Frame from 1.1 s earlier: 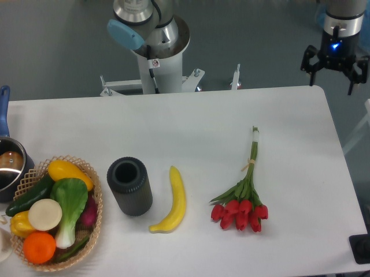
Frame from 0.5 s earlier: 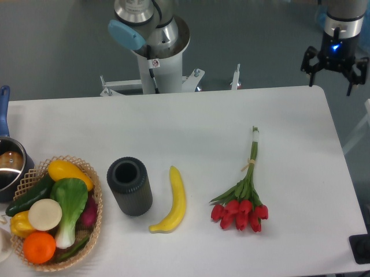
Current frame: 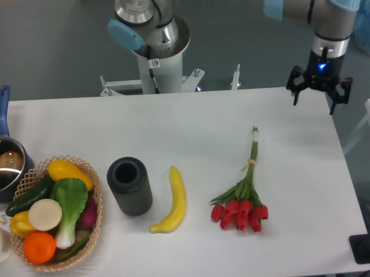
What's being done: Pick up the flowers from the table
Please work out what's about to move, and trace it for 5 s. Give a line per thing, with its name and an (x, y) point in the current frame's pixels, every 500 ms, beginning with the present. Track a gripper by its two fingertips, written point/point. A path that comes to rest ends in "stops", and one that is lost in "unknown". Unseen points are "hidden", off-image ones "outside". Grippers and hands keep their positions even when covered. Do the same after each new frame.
red tulip bouquet: (243, 198) (243, 198) (243, 198) (243, 198) (243, 198) (243, 198) (243, 198) (245, 198) (247, 199) (253, 199) (270, 196)
gripper: (331, 111)/(296, 104) (315, 129)/(281, 122) (297, 149)/(266, 141) (284, 161)/(254, 152) (272, 175)/(243, 164) (265, 178)/(237, 166) (263, 182)/(238, 171) (258, 182)/(242, 175) (255, 181)/(247, 178) (257, 179)/(252, 177) (275, 176)/(269, 174)

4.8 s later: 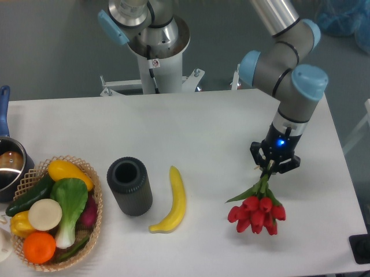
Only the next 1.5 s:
red tulip bouquet: (260, 199) (283, 193) (314, 174) (332, 164)
gripper: (266, 179)/(261, 177) (285, 175)/(279, 173) (317, 162)/(310, 160) (325, 153)/(318, 151)

